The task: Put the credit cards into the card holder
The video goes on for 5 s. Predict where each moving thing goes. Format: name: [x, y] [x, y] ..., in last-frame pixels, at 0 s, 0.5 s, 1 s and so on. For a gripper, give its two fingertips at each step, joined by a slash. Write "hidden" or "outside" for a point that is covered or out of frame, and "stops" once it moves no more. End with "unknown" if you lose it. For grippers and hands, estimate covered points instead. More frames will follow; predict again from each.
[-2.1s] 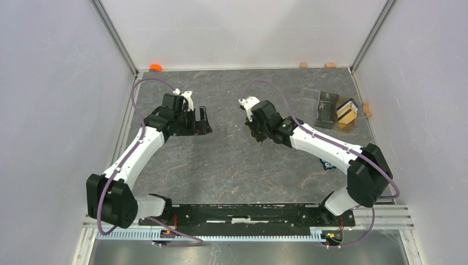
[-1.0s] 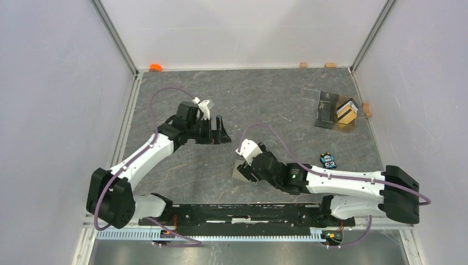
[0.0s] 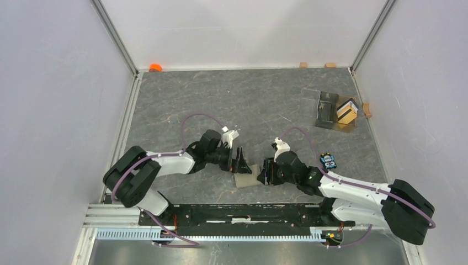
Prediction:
robot's left gripper: [241, 169]/[251, 172] [240, 177]/[250, 179] [233, 172]/[246, 174] [233, 170]/[241, 171] [237, 172]/[237, 172] [229, 176]/[236, 177] [228, 175]/[235, 175] [229, 176]/[232, 176] [233, 175]/[233, 175] [242, 173]/[242, 173] [244, 171]/[244, 171]
robot's right gripper: [258, 178]/[266, 176] [251, 171]/[259, 169] [251, 158]/[263, 155] [262, 178]/[272, 178] [254, 177]/[262, 177] [244, 161]/[254, 159] [250, 170]/[261, 166] [251, 176]/[261, 171] stops

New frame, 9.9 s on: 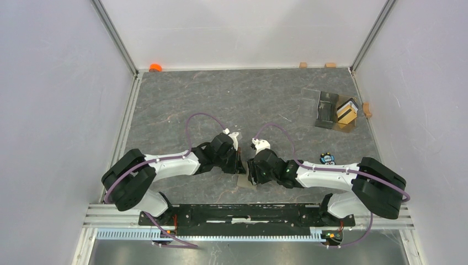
grey-beige card holder: [248, 176] [248, 176] [248, 176] [248, 176] [247, 176] [247, 176] [248, 176] [250, 178] [254, 181] [257, 183] hidden
robot's left gripper: [245, 172]/[245, 172] [246, 171]/[246, 171] [248, 171]/[248, 171] [248, 171]/[248, 171] [247, 172]/[247, 172] [247, 172]/[247, 172] [248, 173]/[248, 173] [249, 173]/[249, 173] [254, 179]/[254, 179] [255, 181]/[255, 181] [243, 175]/[254, 180]
robot's right gripper: [249, 178]/[258, 175] [249, 178]/[259, 175] [249, 178]/[259, 175] [249, 178]/[259, 175] [249, 178]/[258, 175] [249, 178]/[258, 175] [250, 179]/[260, 175] [254, 176]/[264, 173] [258, 174]/[268, 170] [260, 173]/[271, 170] [266, 155]/[281, 151]

